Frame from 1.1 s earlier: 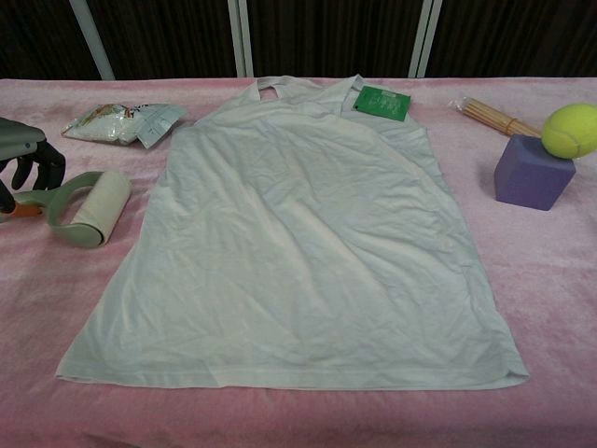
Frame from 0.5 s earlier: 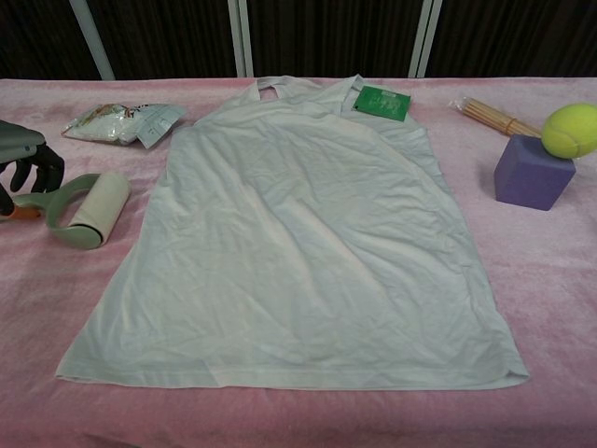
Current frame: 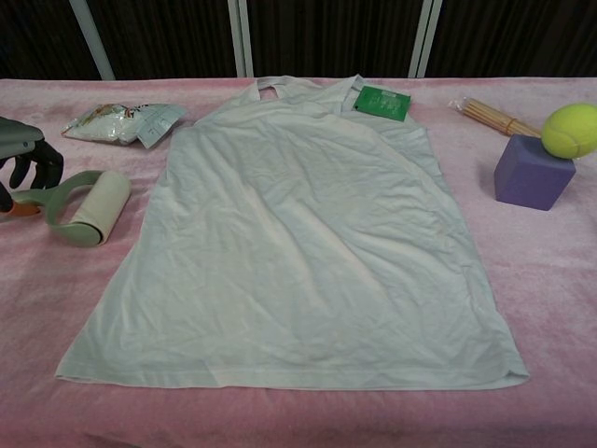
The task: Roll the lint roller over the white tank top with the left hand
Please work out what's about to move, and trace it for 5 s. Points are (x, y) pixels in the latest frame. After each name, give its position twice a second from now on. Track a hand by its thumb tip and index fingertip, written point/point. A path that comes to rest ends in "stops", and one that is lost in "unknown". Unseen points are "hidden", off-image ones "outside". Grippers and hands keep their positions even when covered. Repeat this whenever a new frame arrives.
green lint roller: (57, 206) (66, 175) (95, 137) (163, 147) (197, 183) (243, 189) (283, 188) (252, 192) (153, 190) (140, 194) (203, 202)
left robot hand: (37, 210)/(49, 189) (43, 181)/(49, 159) (67, 145)/(68, 122) (136, 149)/(143, 126) (177, 184)/(189, 164) (226, 191)/(236, 170) (267, 189)/(277, 169) (233, 193)/(244, 173) (136, 189)/(150, 169) (121, 192)/(137, 172) (183, 201)/(199, 180)

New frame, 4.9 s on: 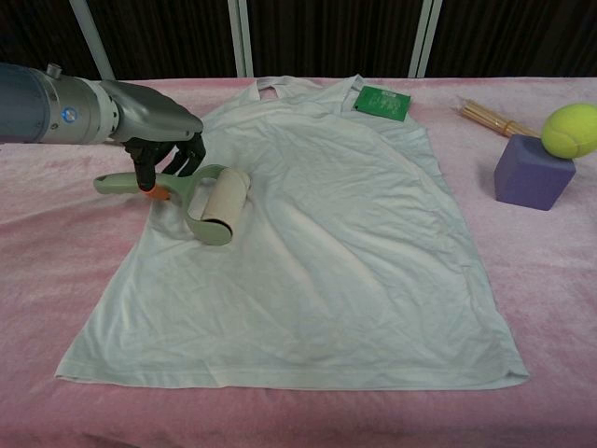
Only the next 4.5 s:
green lint roller: (188, 199) (267, 216) (268, 212) (202, 203) (138, 197) (112, 173) (49, 182) (51, 200) (51, 214) (51, 214)
left robot hand: (167, 197)/(183, 176) (248, 216)/(262, 193) (246, 213)/(259, 191) (177, 204)/(192, 182) (114, 200)/(129, 178) (88, 181)/(98, 158) (22, 189)/(32, 167) (25, 208)/(43, 183) (14, 220)/(68, 171) (1, 198)/(65, 122)

